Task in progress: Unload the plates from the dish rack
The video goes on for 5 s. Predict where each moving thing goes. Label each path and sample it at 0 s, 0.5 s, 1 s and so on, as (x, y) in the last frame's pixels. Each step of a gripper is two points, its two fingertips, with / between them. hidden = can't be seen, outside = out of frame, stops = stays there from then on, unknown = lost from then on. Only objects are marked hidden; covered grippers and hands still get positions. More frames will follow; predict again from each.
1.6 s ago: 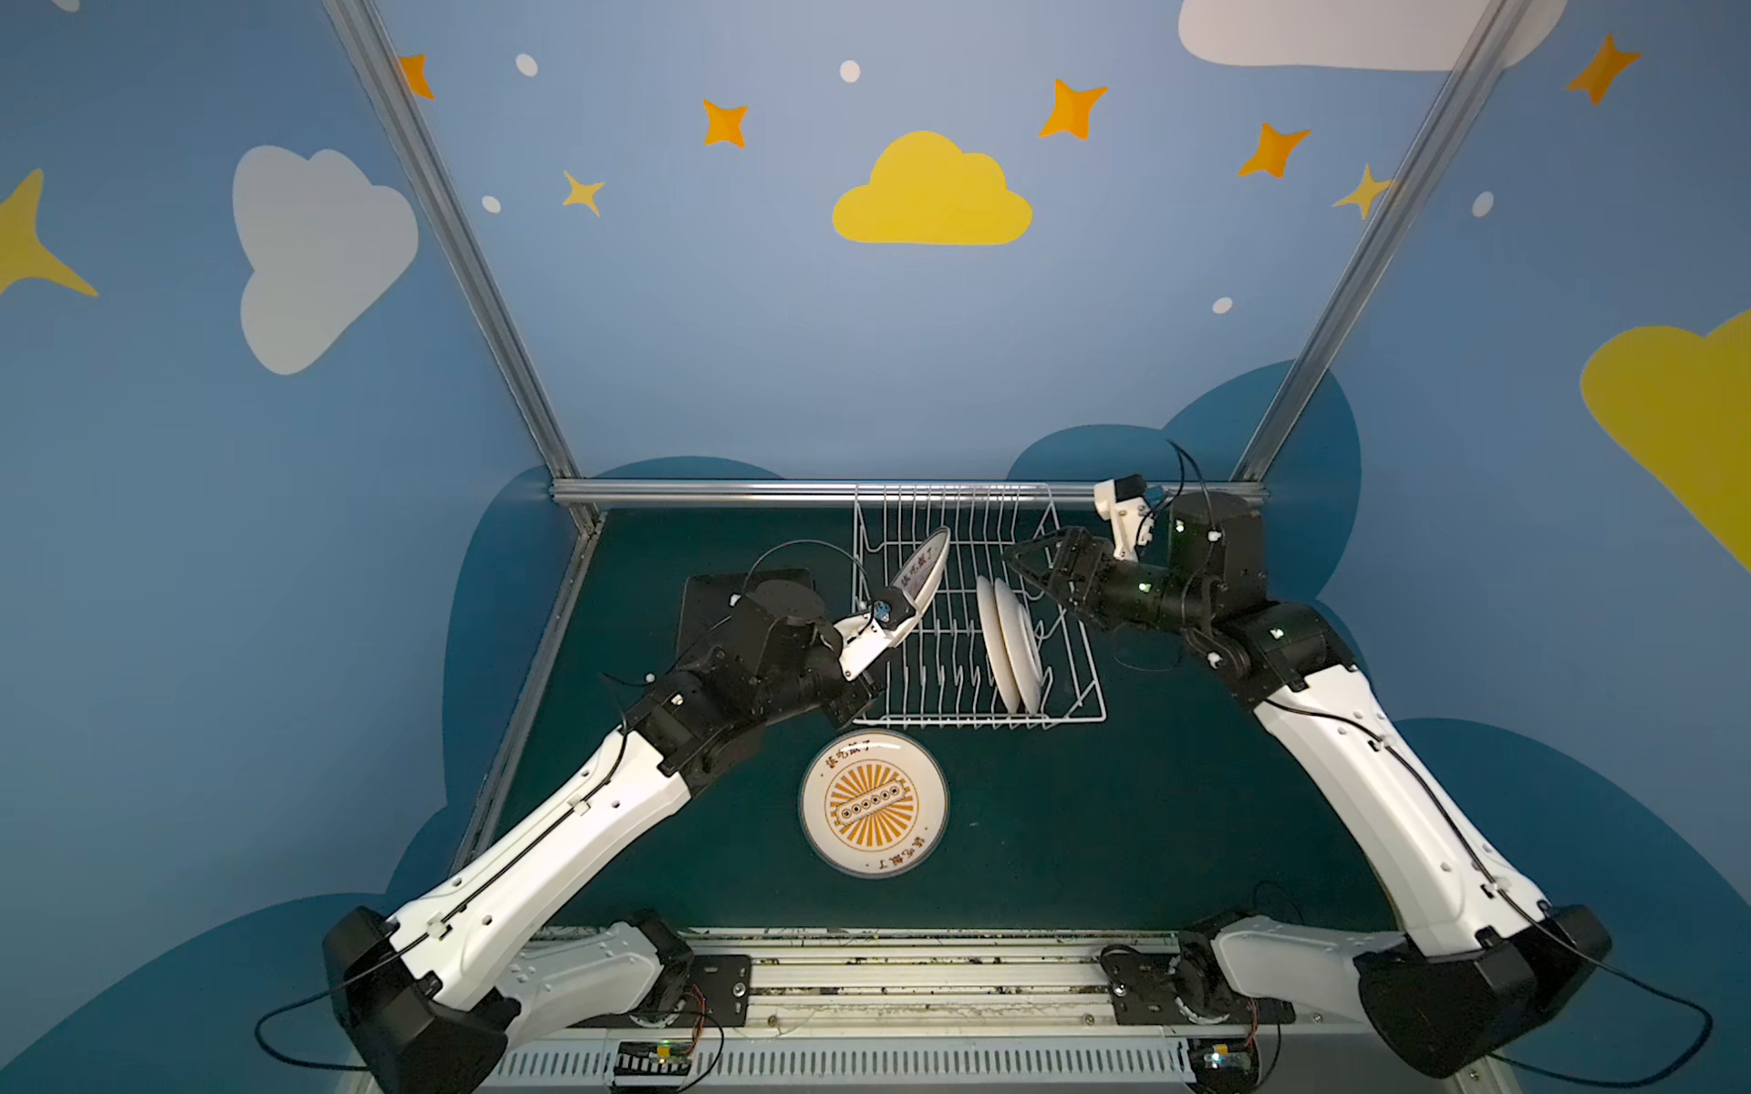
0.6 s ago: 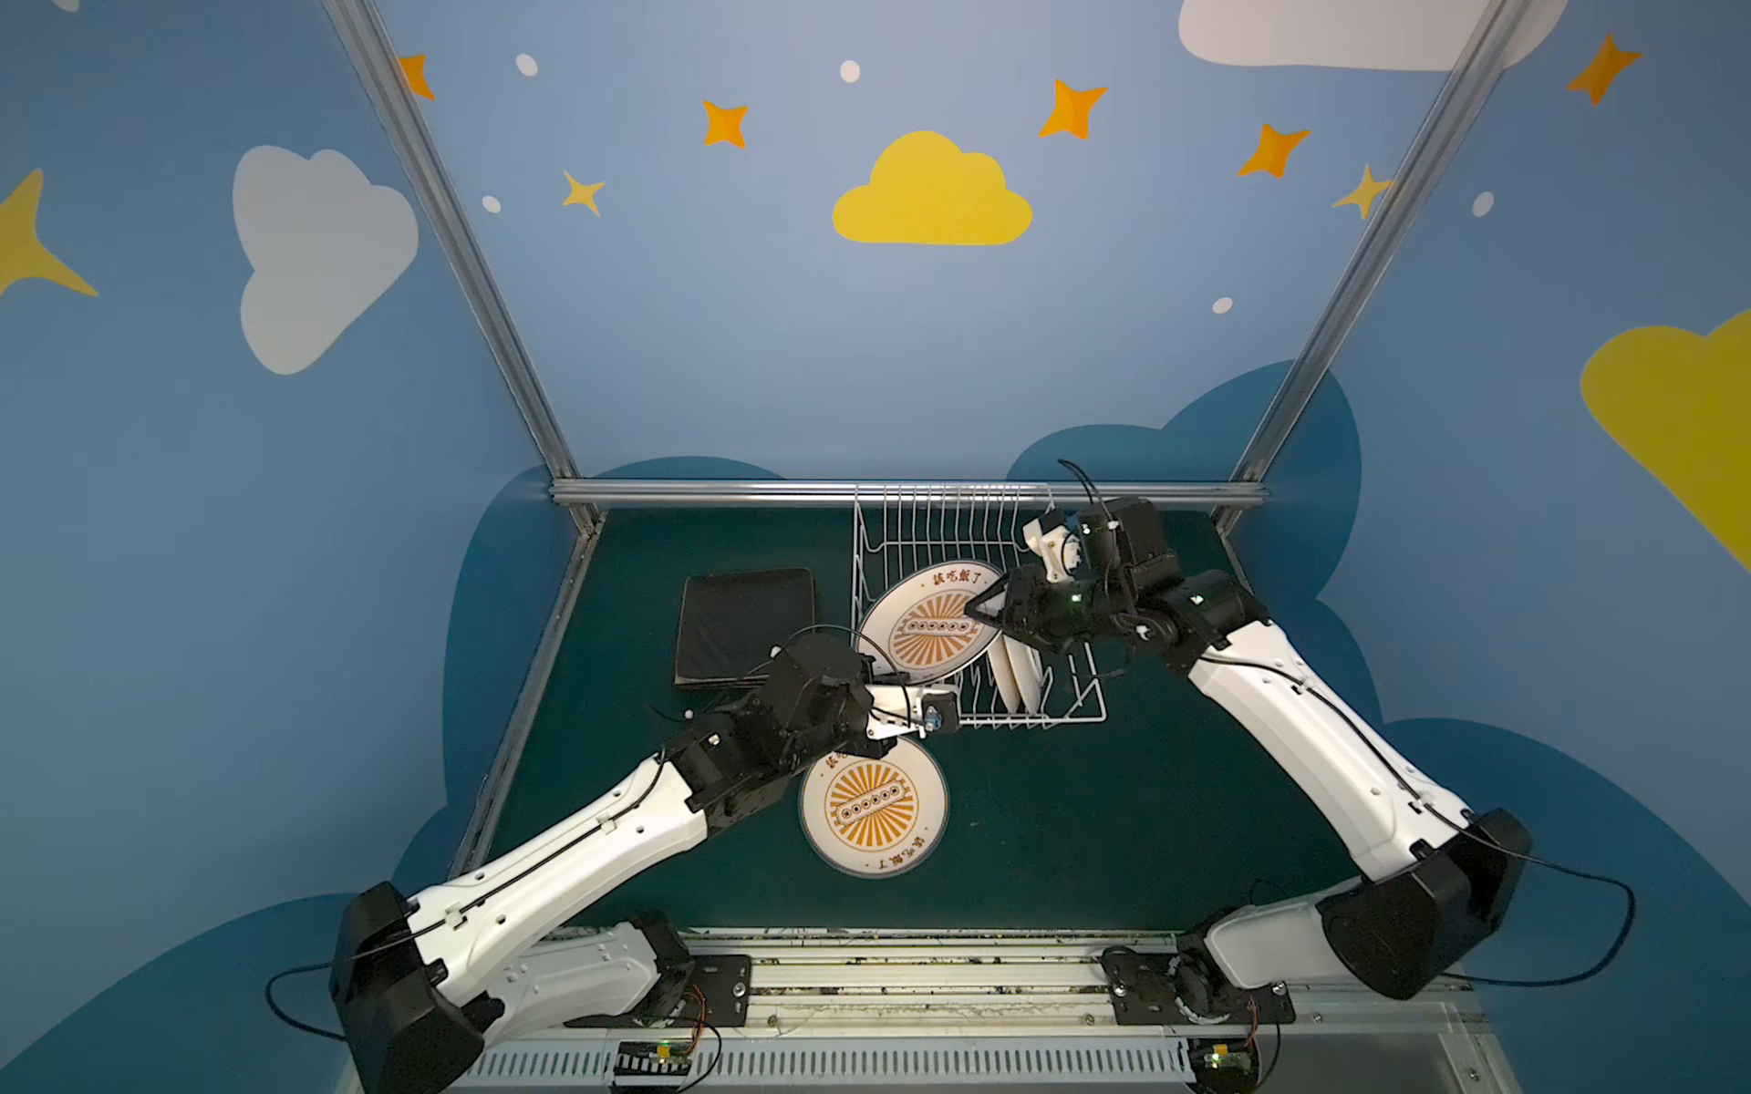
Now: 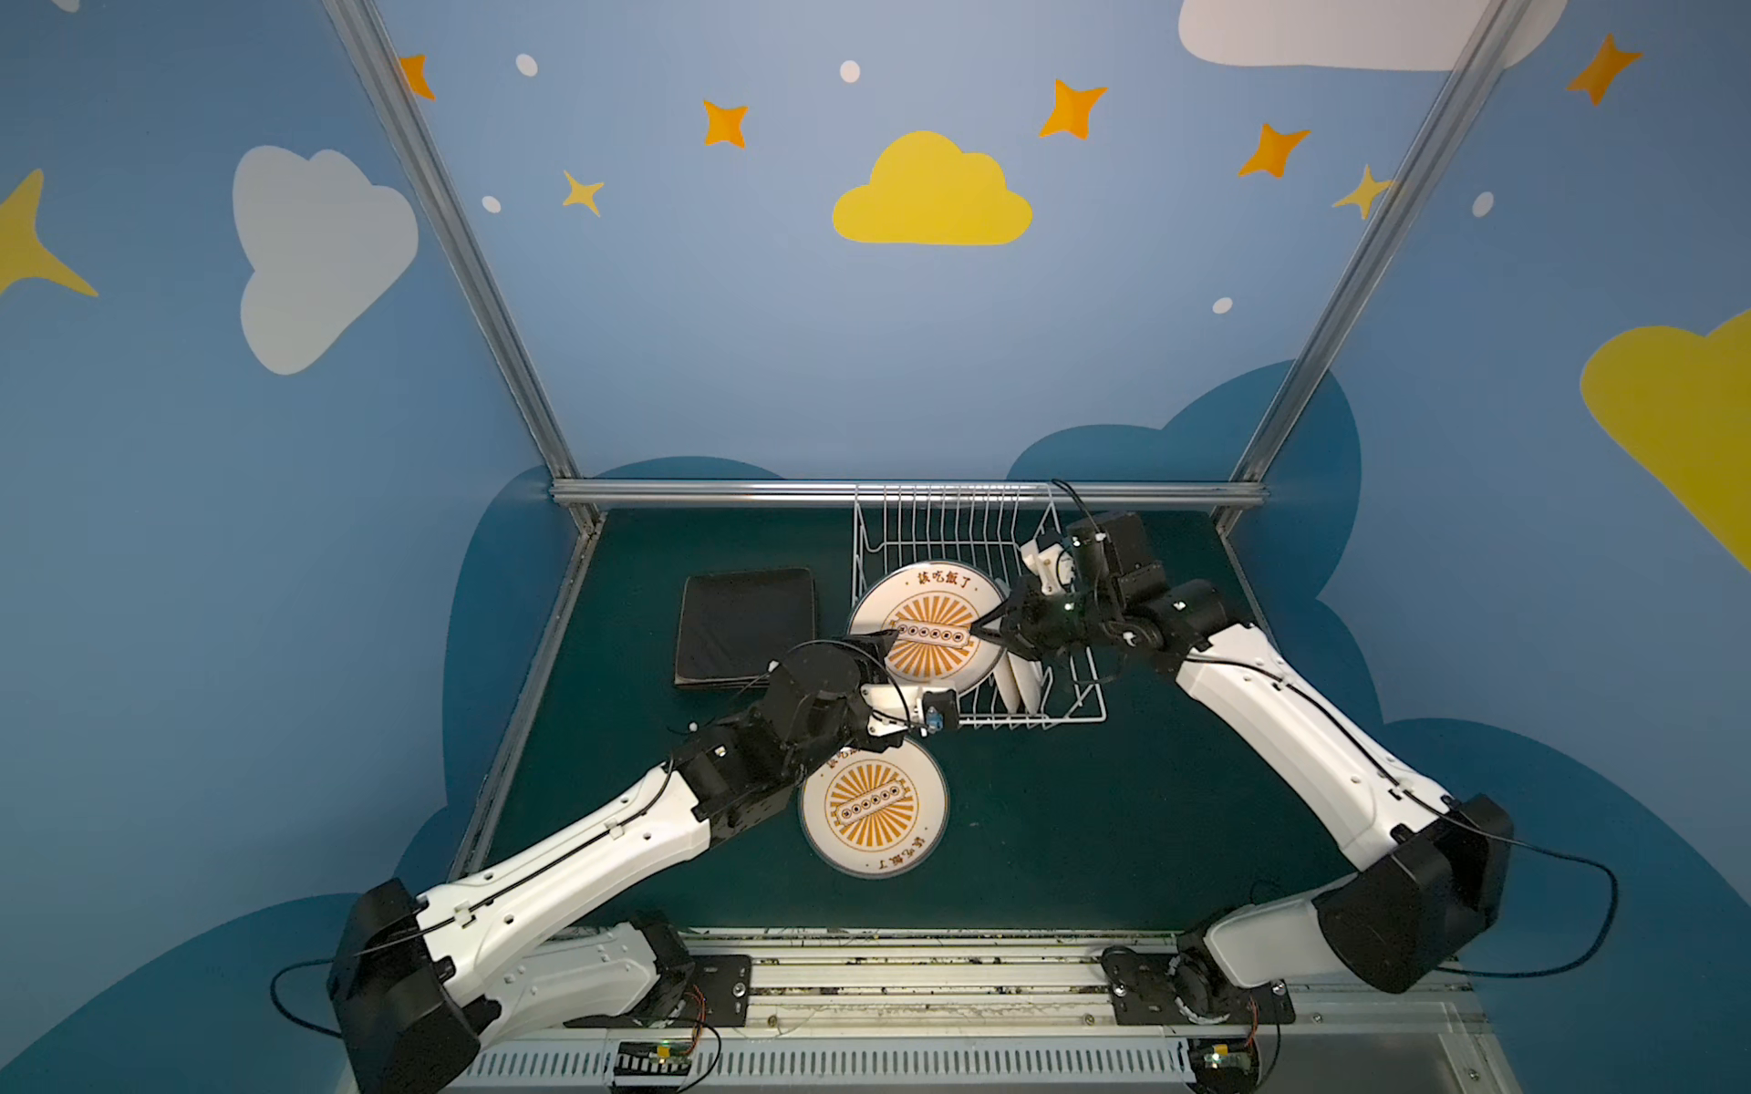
white plate with orange sunburst: (930, 629) (944, 621) (958, 613) (957, 618) (951, 625) (937, 643) (906, 685) (875, 737) (845, 826) stops
left gripper: (897, 629)/(906, 673) (907, 620)/(911, 649) (916, 611)/(917, 625) (918, 615)/(918, 622) (914, 622)/(914, 628) (898, 641)/(898, 647) (866, 684)/(866, 692) (835, 737)/(835, 745) (810, 826)/(810, 834) stops
right gripper: (968, 626)/(974, 632) (984, 618)/(988, 625) (1000, 610)/(1001, 618) (1001, 613)/(1002, 622) (995, 617)/(999, 628) (998, 622)/(1006, 639) (1011, 640)/(1023, 662) (1019, 658)/(1036, 685) (1012, 678)/(1034, 703) (1018, 670)/(1037, 698) (1020, 663)/(1039, 693)

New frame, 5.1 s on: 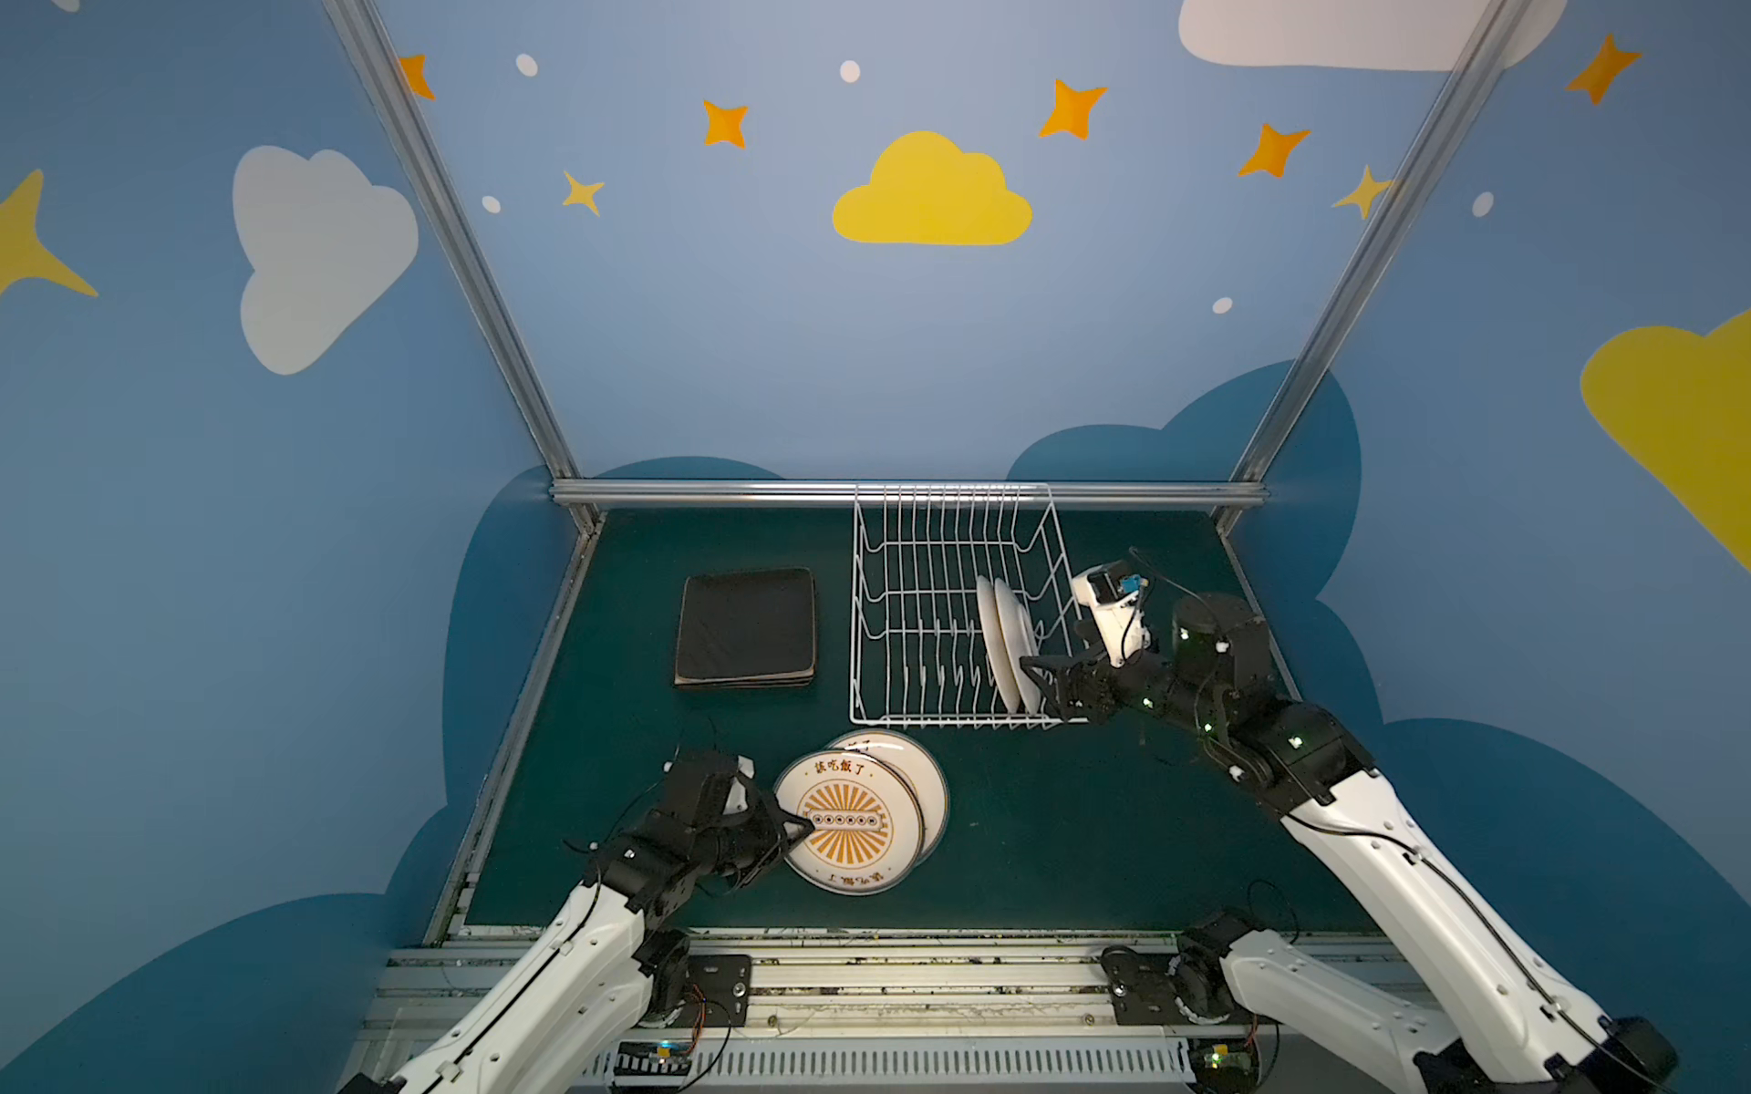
left gripper: (815, 823)/(815, 831) (833, 800)/(821, 816) (845, 777)/(823, 800) (847, 764)/(825, 785) (851, 717)/(837, 736) (874, 650)/(866, 670) (947, 607)/(942, 626) (980, 611)/(969, 627) (997, 618)/(983, 631) stops
right gripper: (1020, 662)/(1040, 692) (1015, 668)/(1036, 698) (1012, 670)/(1034, 700) (1012, 670)/(1034, 700) (1016, 674)/(1037, 701) (1022, 682)/(1041, 706) (1033, 699)/(1052, 721) (1043, 700)/(1060, 722) stops

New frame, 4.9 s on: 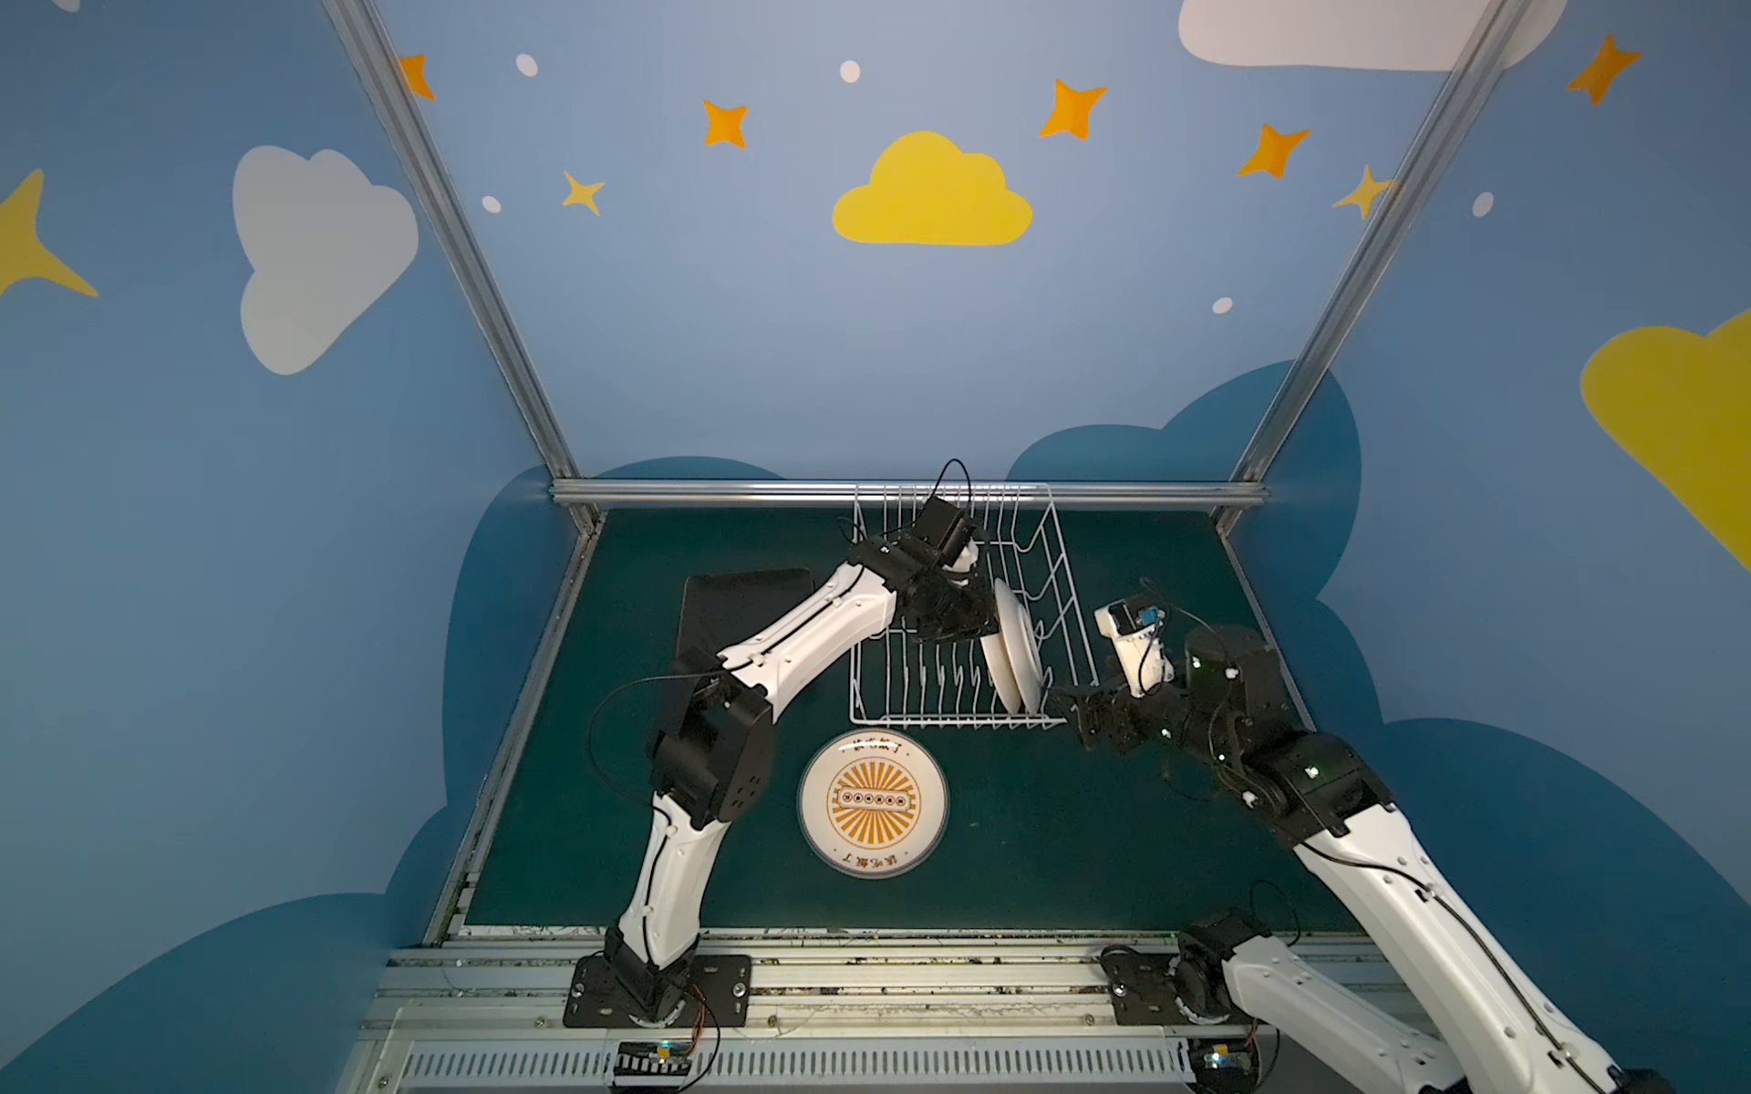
white plate with orange sunburst: (996, 645) (999, 644) (1001, 637) (1001, 622) (968, 621) (953, 591) (933, 555) (952, 577) (961, 586) (967, 596) (971, 608)
left gripper: (999, 626)/(988, 635) (1002, 625)/(991, 633) (1004, 617)/(993, 624) (1004, 600)/(993, 606) (976, 596)/(965, 604) (954, 593)/(949, 601) (928, 593)/(933, 599) (928, 610)/(936, 618) (936, 630)/(941, 639) (941, 647)/(945, 655) (940, 639)/(945, 663)
right gripper: (1051, 697)/(1067, 722) (1051, 692)/(1067, 719) (1051, 688)/(1067, 716) (1051, 684)/(1067, 714) (1048, 676)/(1064, 706) (1057, 646)/(1072, 678) (1070, 602)/(1084, 637) (1045, 566)/(1059, 599) (1028, 575)/(1042, 599) (1013, 590)/(1024, 605) (1006, 611)/(1013, 619)

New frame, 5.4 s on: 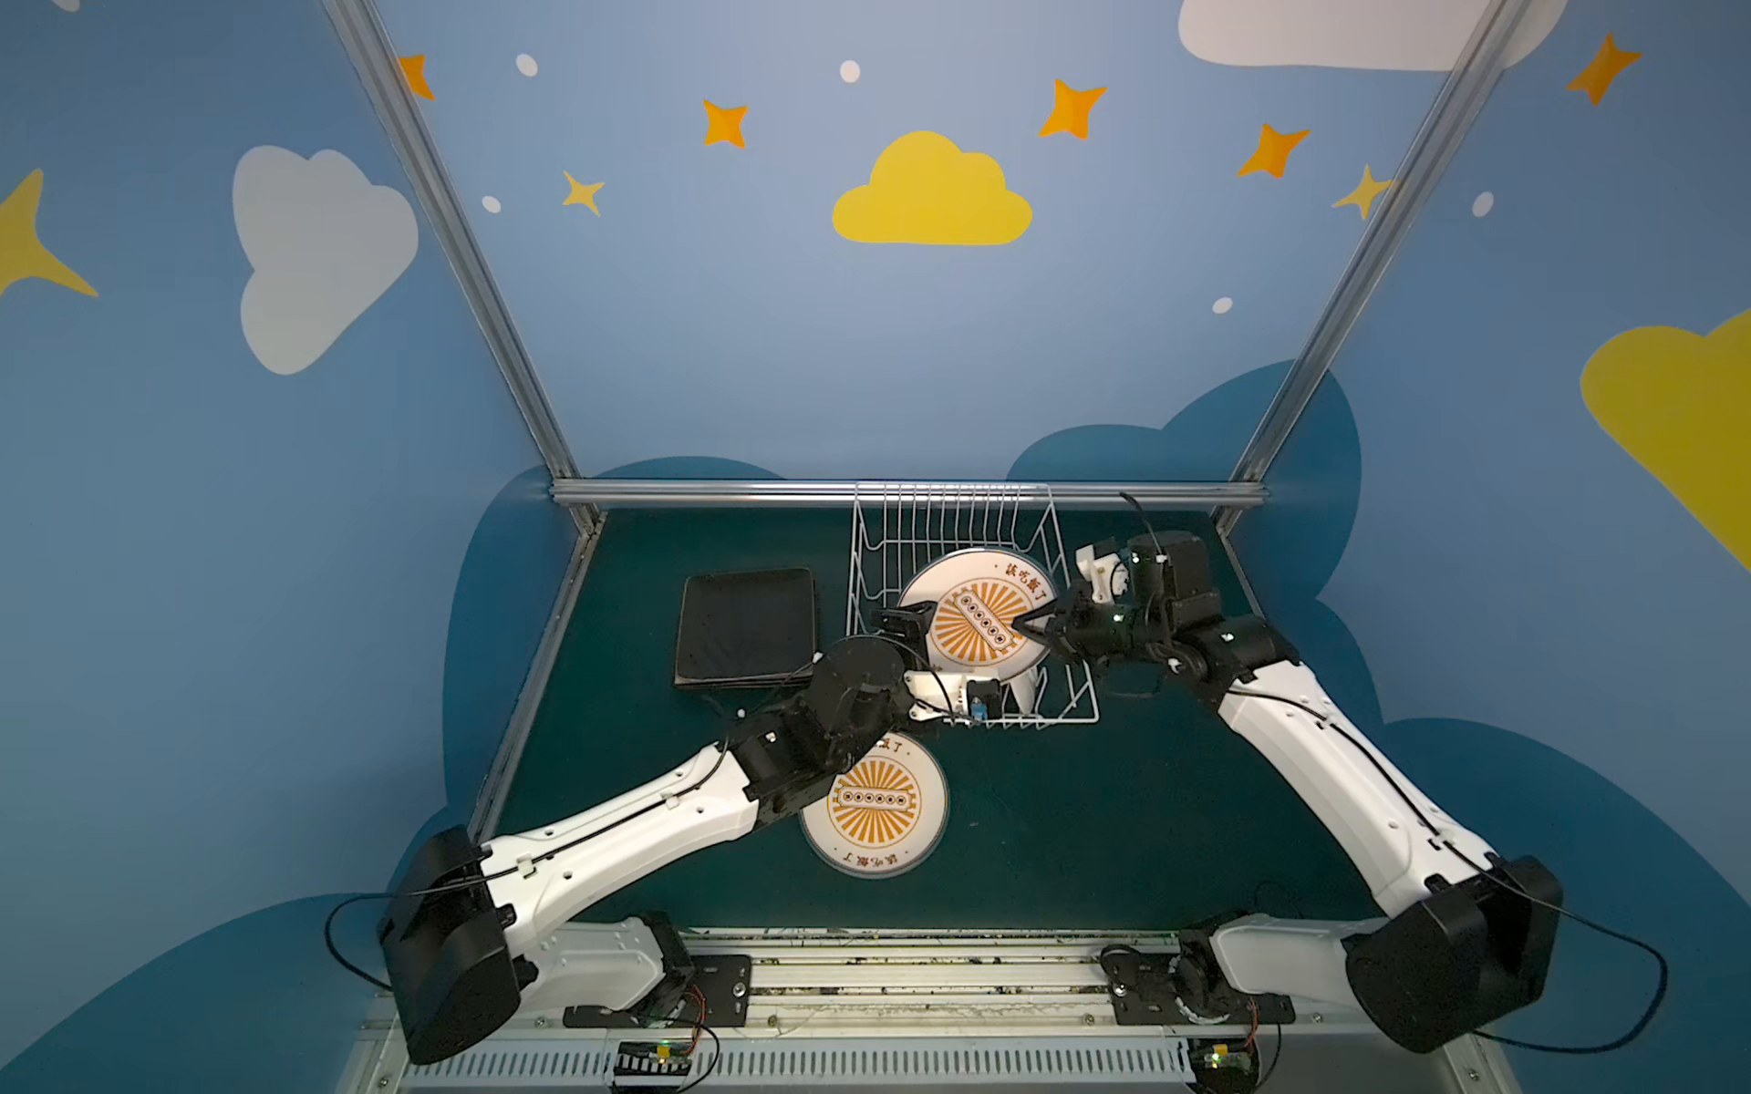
white plate with orange sunburst: (977, 615) (990, 607) (988, 603) (983, 602) (978, 603) (964, 612) (888, 656) (813, 757) (820, 816) (837, 817) (855, 808)
left gripper: (936, 604)/(941, 665) (906, 624)/(895, 665) (924, 595)/(918, 619) (948, 596)/(948, 604) (944, 605)/(944, 611) (929, 619)/(929, 627) (856, 670)/(856, 679) (785, 772)/(783, 781) (793, 828)/(790, 836) (812, 829)/(809, 837) (832, 808)/(824, 818)
right gripper: (1012, 621)/(1015, 626) (1026, 610)/(1029, 615) (1026, 605)/(1028, 610) (1021, 602)/(1021, 607) (1014, 600)/(1017, 609) (1007, 601)/(1019, 621) (1028, 632)/(1047, 659) (1017, 654)/(1037, 681) (1001, 668)/(1022, 693) stops

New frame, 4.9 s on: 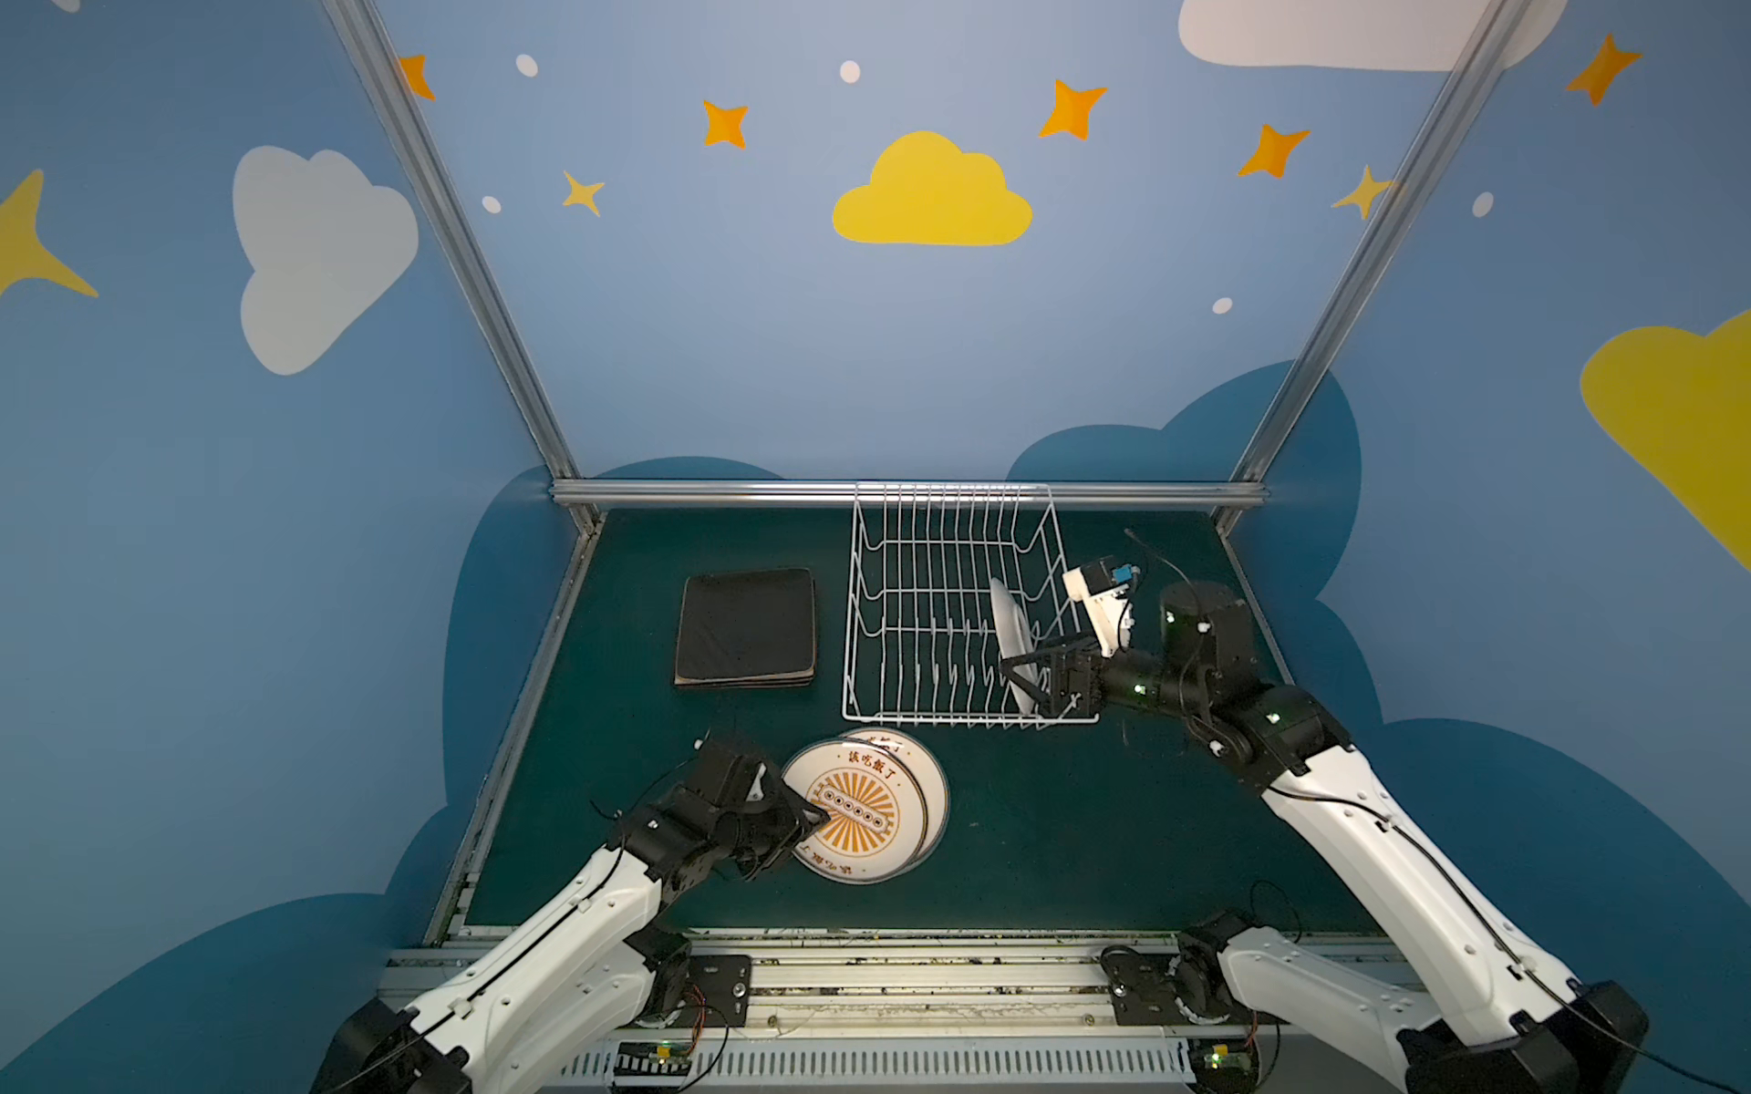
left gripper: (829, 812)/(823, 820) (854, 777)/(829, 801) (859, 782)/(829, 804) (857, 786)/(831, 804) (851, 732)/(838, 757) (895, 643)/(885, 669) (973, 609)/(962, 631) (1016, 624)/(997, 640) (1019, 635)/(1004, 647) (1025, 635)/(1012, 645) (1030, 629)/(1019, 637)
right gripper: (996, 662)/(1020, 689) (999, 659)/(1020, 689) (999, 659)/(1020, 689) (999, 659)/(1020, 689) (1006, 660)/(1027, 690) (1031, 670)/(1046, 700) (1054, 683)/(1067, 714) (1066, 680)/(1077, 713) (1070, 678)/(1081, 710) stops

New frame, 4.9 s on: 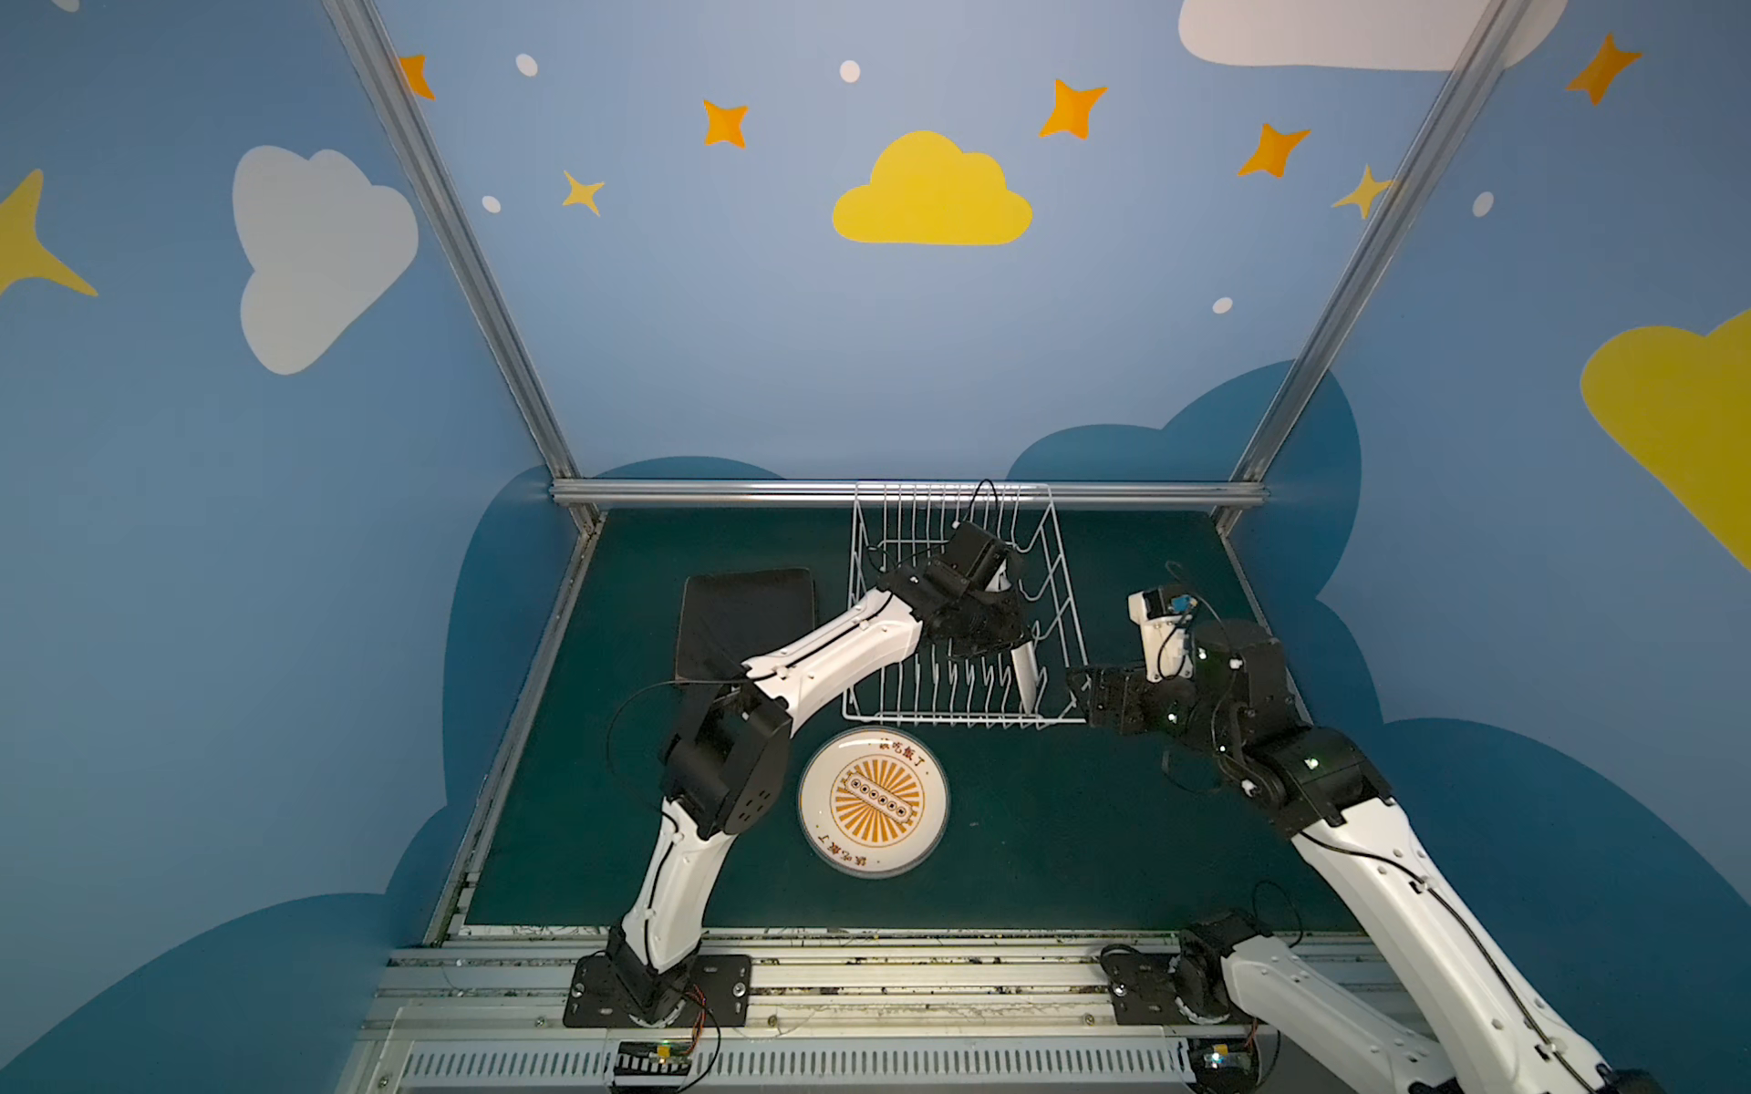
white plate with red characters: (1020, 643) (1019, 627) (1002, 594) (972, 573) (957, 591) (960, 620) (971, 616) (971, 619) (978, 615) stops
left gripper: (1029, 635)/(1018, 643) (1030, 614)/(1020, 622) (1015, 592)/(1007, 601) (969, 603)/(973, 609) (938, 627)/(946, 635) (931, 656)/(936, 665) (947, 655)/(950, 666) (949, 650)/(953, 671) (929, 640)/(927, 672) (895, 626)/(881, 670) (934, 620)/(926, 647)
right gripper: (1070, 670)/(1081, 706) (1084, 658)/(1098, 694) (1097, 643)/(1109, 683) (1098, 609)/(1106, 650) (1071, 569)/(1081, 606) (1036, 567)/(1049, 597) (1009, 597)/(1022, 612) (1008, 612)/(1015, 620) (1015, 614)/(1019, 621) stops

